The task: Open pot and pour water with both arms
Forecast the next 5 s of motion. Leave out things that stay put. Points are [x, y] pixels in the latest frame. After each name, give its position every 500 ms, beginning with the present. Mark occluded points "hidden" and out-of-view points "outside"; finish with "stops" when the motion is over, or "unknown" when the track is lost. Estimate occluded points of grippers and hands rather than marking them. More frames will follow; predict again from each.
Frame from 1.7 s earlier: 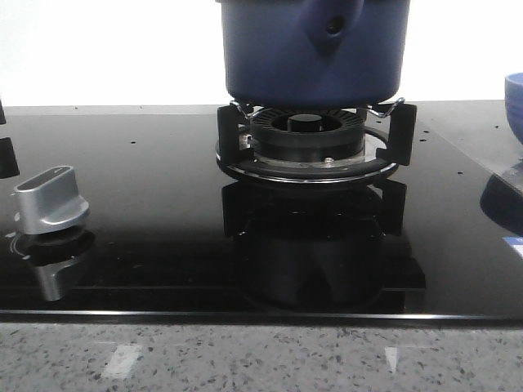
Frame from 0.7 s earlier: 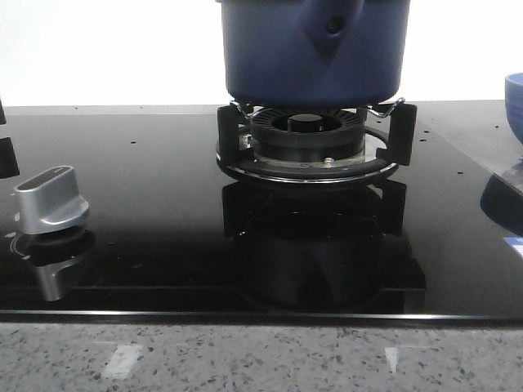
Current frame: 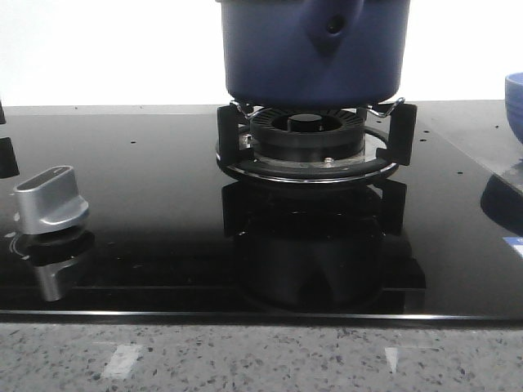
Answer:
dark blue pot: [315, 51] [315, 51] [315, 51] [315, 51] [315, 51] [315, 51] [315, 51] [320, 50] stops

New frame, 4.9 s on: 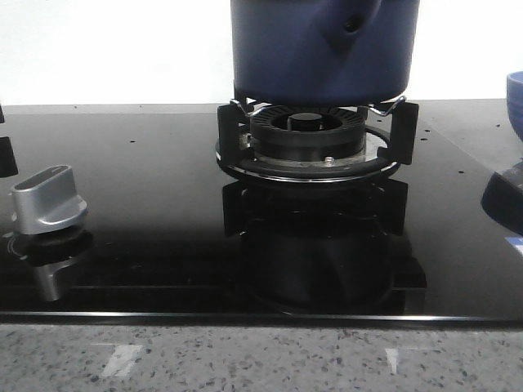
light blue bowl: [515, 104] [515, 104] [515, 104] [515, 104] [515, 104] [515, 104] [514, 104] [511, 97] [505, 54] hidden hidden

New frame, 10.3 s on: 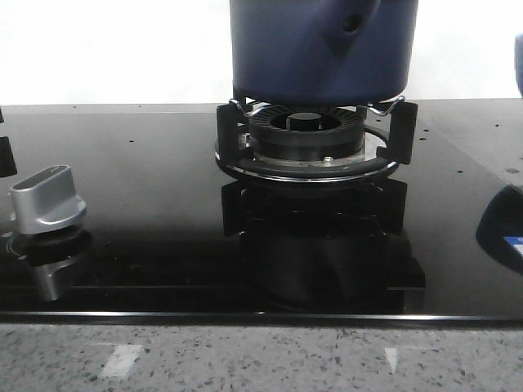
light blue bowl: [519, 63] [521, 96] stops

